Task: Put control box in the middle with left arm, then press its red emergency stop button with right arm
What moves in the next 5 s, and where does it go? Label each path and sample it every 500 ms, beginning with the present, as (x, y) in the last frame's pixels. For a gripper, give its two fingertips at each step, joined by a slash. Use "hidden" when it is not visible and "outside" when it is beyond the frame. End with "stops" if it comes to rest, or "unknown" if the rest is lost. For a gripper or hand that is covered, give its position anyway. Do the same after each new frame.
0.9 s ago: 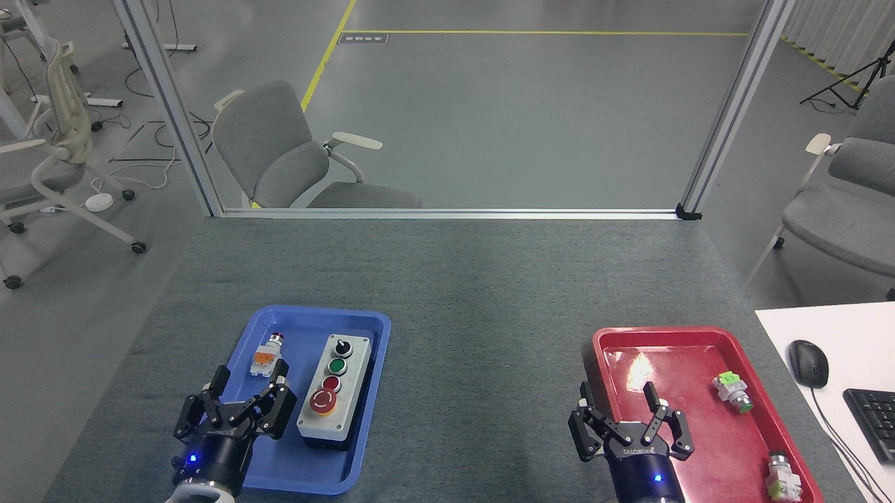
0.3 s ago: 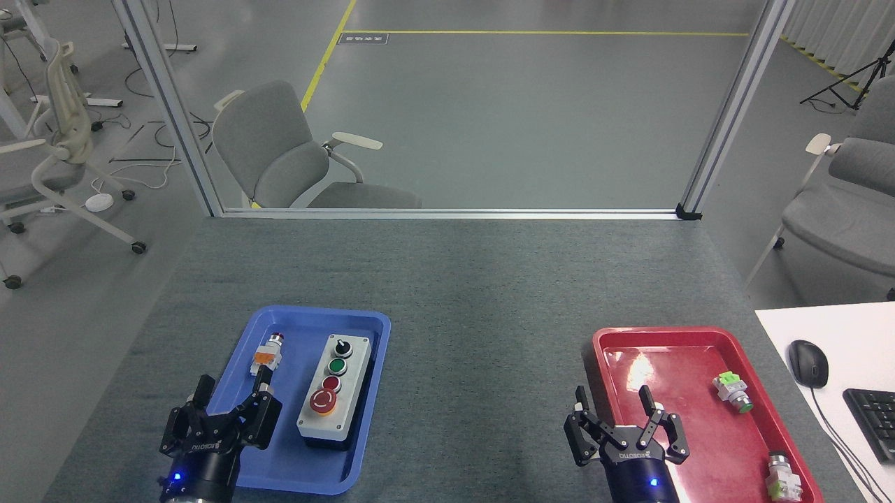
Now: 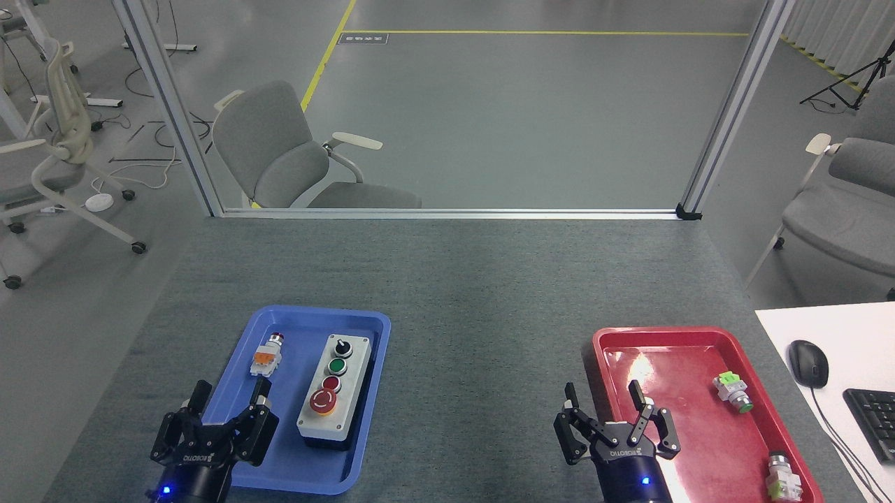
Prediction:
grey control box with buttons: (336, 388) (336, 388) (336, 388) (336, 388) (336, 388) (335, 386) (337, 383) (362, 355) (456, 374) (493, 394) (516, 412)
robot's left gripper: (205, 380)/(258, 376) (236, 410)/(294, 417) (274, 428)/(330, 437) (290, 407)/(344, 413) (295, 403)/(347, 408) (303, 401)/(349, 405) (332, 394)/(332, 394) (344, 361)/(344, 361) (452, 387)/(452, 387) (484, 409)/(484, 409) (509, 425)/(509, 425)
robot's right gripper: (627, 381)/(569, 384) (643, 379)/(584, 381) (643, 396)/(583, 395) stops

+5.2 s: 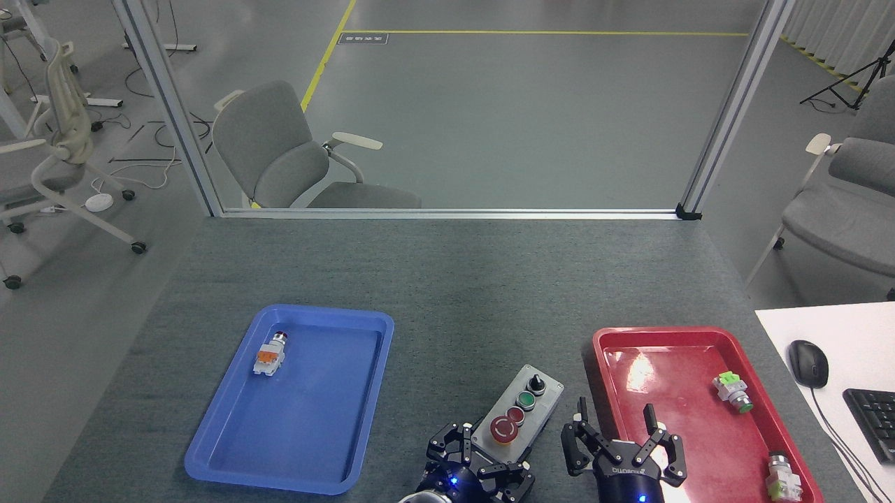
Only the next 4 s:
robot's left gripper: (503, 428)/(513, 434) (469, 395)/(519, 421) (415, 418)/(463, 443) (240, 362)/(291, 367) (198, 351)/(250, 347) (210, 380)/(265, 374) (213, 375)/(268, 368) (212, 363)/(267, 357) (244, 389)/(297, 381)
robot's right gripper: (642, 402)/(582, 397) (640, 402)/(579, 398) (633, 402)/(574, 397) (564, 395)/(564, 395) (517, 394)/(517, 394) (491, 404)/(491, 404) (490, 407)/(490, 407) (567, 389)/(509, 396) (653, 401)/(592, 401)

